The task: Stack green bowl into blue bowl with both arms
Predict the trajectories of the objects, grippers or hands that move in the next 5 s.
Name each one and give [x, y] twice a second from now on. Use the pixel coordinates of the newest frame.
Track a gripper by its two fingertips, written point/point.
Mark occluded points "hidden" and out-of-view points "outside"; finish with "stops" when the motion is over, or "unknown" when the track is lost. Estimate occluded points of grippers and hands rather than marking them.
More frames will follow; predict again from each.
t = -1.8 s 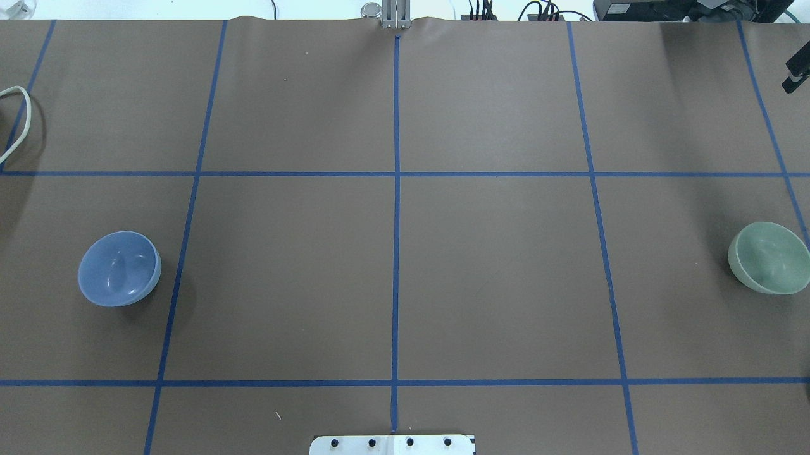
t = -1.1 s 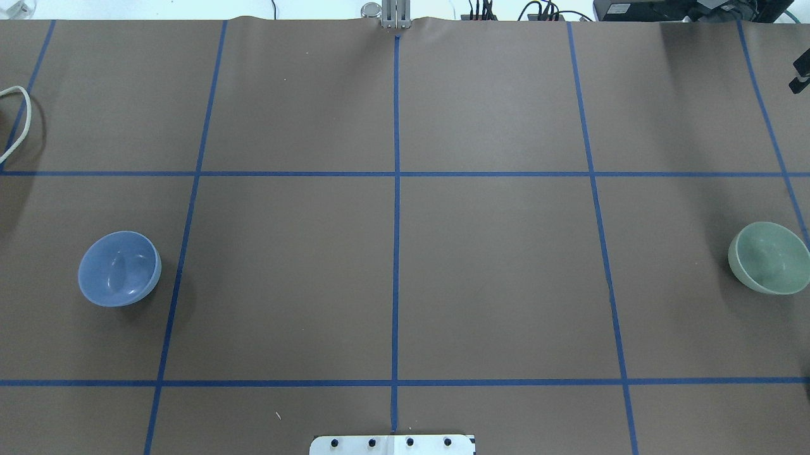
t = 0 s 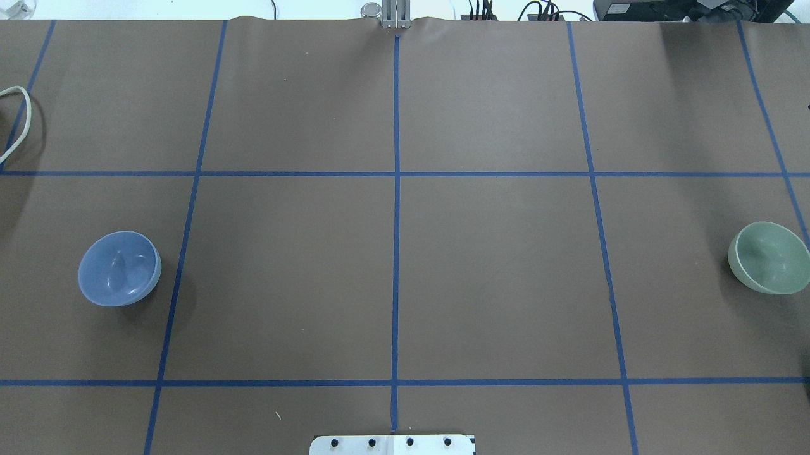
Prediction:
robot's left gripper: outside outside [2, 217]/[44, 226] [41, 235]/[80, 244] [54, 242]/[94, 250] [64, 245]/[103, 253] [68, 245]/[107, 252] [68, 245]/[107, 253] [74, 248]/[110, 255] [89, 253]/[107, 257] [102, 256]/[104, 257]
robot's right gripper: outside [806, 123]/outside [796, 142]/outside [780, 155]/outside [770, 173]/outside [770, 194]/outside [779, 220]/outside [772, 235]/outside [773, 244]/outside [775, 245]/[806, 245] [782, 247]/[786, 247]

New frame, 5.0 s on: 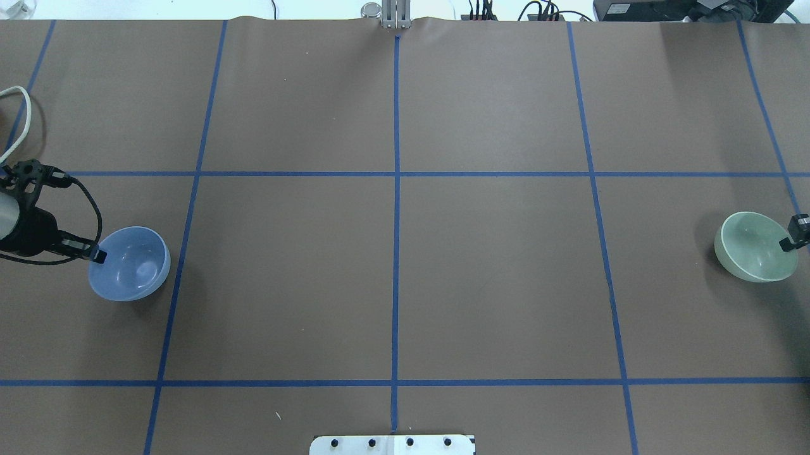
blue bowl: [129, 263] [144, 263] [223, 249] [309, 233] [369, 230] [393, 238] [395, 241] [396, 244] stops
green bowl: [756, 246] [747, 243] [720, 218] [691, 192] [667, 167] [648, 154] [643, 153] [620, 152] [596, 151] [549, 167] [480, 198]
robot's left gripper: [102, 256]/[104, 257] [114, 256]/[116, 256] [184, 232]/[185, 232] [279, 226]/[281, 226] [334, 231]/[336, 231] [357, 240]/[359, 240] [359, 243]/[361, 243] [361, 246]/[363, 246] [337, 249]/[372, 248] [239, 203]/[285, 205] [98, 150]/[140, 161]
robot's right gripper: [782, 247]/[785, 247] [775, 243]/[777, 243] [753, 226]/[755, 226] [719, 194]/[721, 194] [695, 168]/[697, 168] [678, 157]/[680, 157] [673, 156]/[675, 156] [673, 155]/[675, 156] [653, 152]/[655, 152] [566, 172]/[569, 172] [500, 208]/[502, 209]

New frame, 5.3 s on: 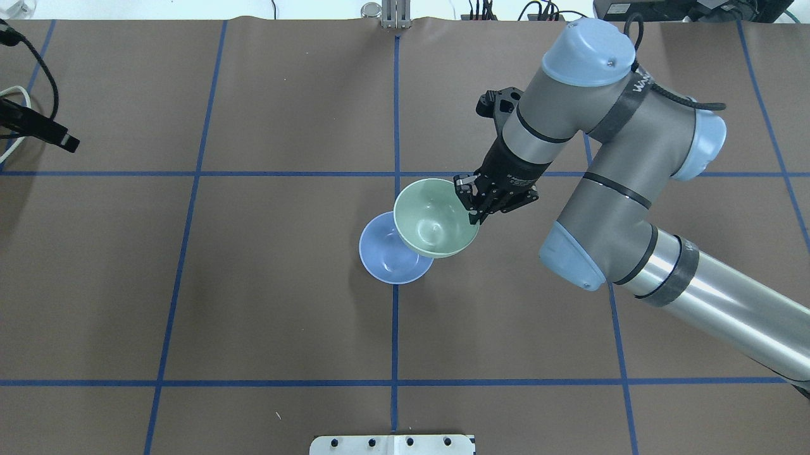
green bowl: [437, 217] [423, 225] [409, 233] [398, 239] stops
robot's left gripper: [31, 129]/[73, 146] outside/[14, 131] outside outside outside outside outside outside outside outside outside
robot's right gripper: [474, 219]/[476, 219] [454, 225]/[456, 225] [439, 235]/[441, 235] [435, 238]/[437, 239] [435, 238]/[437, 238] [421, 232]/[445, 233] [417, 203]/[464, 207] [512, 134]/[557, 139] [653, 105]/[698, 102] [790, 116]/outside outside

